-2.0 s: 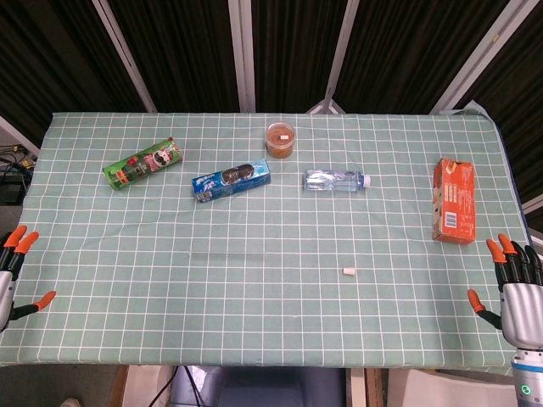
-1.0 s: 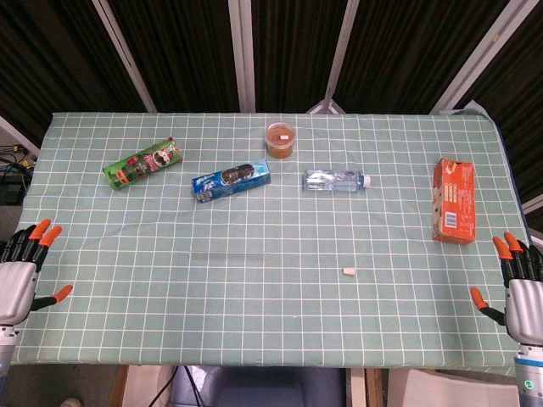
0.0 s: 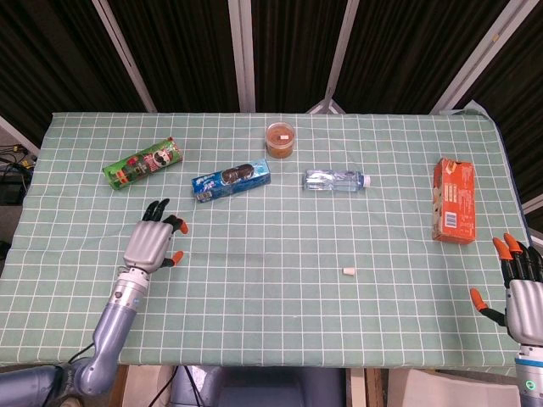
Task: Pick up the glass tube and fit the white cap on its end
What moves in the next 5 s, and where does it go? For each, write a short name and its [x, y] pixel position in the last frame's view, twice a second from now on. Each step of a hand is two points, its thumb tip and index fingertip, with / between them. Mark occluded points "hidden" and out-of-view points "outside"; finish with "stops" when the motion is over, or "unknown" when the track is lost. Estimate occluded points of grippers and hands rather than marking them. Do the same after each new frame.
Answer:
clear glass tube: [228, 257] [228, 257] [228, 257] [228, 257] [230, 253] [236, 244] [237, 231] [220, 214] [205, 207] [199, 207] [196, 205]
left robot hand: [182, 253]/[185, 231] [201, 259]/[204, 241] [214, 261]/[217, 246] [221, 260]/[224, 248] [225, 256]/[227, 246] [230, 249]/[231, 238] [231, 238]/[232, 227] [214, 221]/[216, 209] [199, 214]/[201, 201] [194, 214]/[197, 202] [191, 212]/[194, 200]
right robot hand: [473, 290]/[495, 239] [473, 291]/[495, 239] [472, 291]/[495, 239] [472, 290]/[495, 239] [472, 290]/[495, 239] [471, 290]/[495, 239] [467, 291]/[488, 240] [445, 285]/[454, 245] [407, 280]/[406, 253] [372, 281]/[368, 260] [358, 280]/[356, 263]

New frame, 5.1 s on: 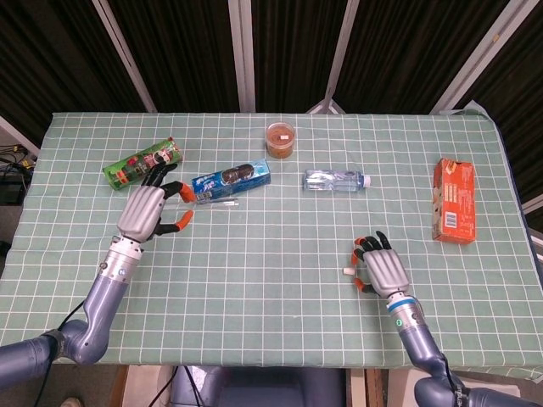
clear glass tube: [196, 204] [194, 203] [192, 201] [194, 202] [203, 206] [231, 209] [250, 205] [255, 207] [260, 205] [267, 207] [268, 206]
small white cap: [349, 271] [349, 271] [349, 271] [350, 269] [355, 257] [368, 215] [361, 188] [344, 192] [321, 194] [311, 195] [312, 195]
left robot hand: [191, 212]/[193, 199] [189, 210]/[192, 198] [188, 209]/[190, 197] [189, 209]/[191, 198] [199, 213]/[202, 200] [228, 217]/[230, 204] [248, 213]/[250, 201] [254, 215]/[255, 203] [259, 214]/[259, 202] [265, 214]/[266, 203] [267, 214]/[268, 202]
right robot hand: [356, 280]/[354, 263] [354, 276]/[354, 265] [351, 275]/[350, 265] [352, 274]/[352, 264] [358, 263]/[358, 253] [370, 221]/[371, 211] [365, 193]/[363, 183] [350, 197]/[344, 186] [326, 199]/[319, 188] [318, 200]/[310, 188] [318, 201]/[311, 189]

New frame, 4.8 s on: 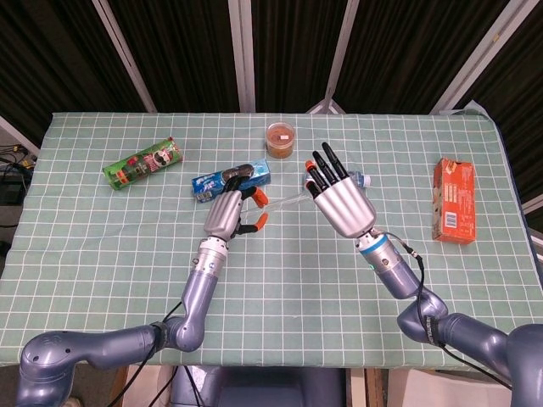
right robot hand: [318, 201]/[311, 189] [319, 200]/[311, 188] [317, 201]/[310, 189] [317, 201]/[310, 189] [318, 201]/[310, 189] [318, 201]/[311, 190] [318, 202]/[311, 190] [320, 203]/[311, 190] [322, 203]/[311, 186] [327, 203]/[312, 180] [336, 204]/[314, 170]

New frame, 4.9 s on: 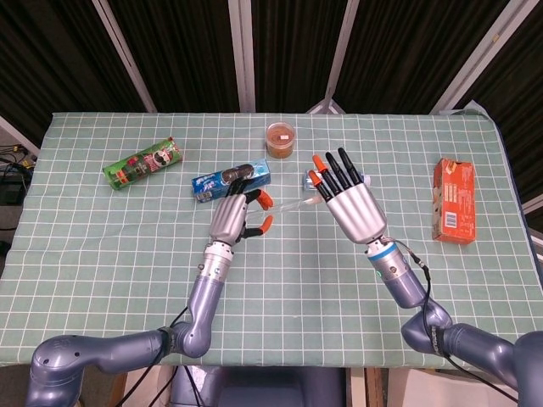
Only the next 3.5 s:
clear glass tube: [272, 209] [259, 220] [243, 240] [240, 244] [239, 248] stops
small white cap: [316, 200] [300, 212] [284, 237] [279, 244] [277, 253] [276, 259] stops
left robot hand: [271, 217]/[271, 205] [257, 226]/[258, 215] [240, 247]/[243, 236] [237, 250]/[239, 240] [234, 253]/[238, 239] [221, 252]/[225, 226] [164, 261]/[163, 215] [107, 283]/[98, 226]
right robot hand: [333, 203]/[311, 172] [352, 204]/[330, 163] [365, 202]/[339, 155] [369, 203]/[343, 155] [372, 208]/[344, 160] [384, 218]/[365, 170] [425, 252]/[431, 203] [465, 288]/[484, 236]

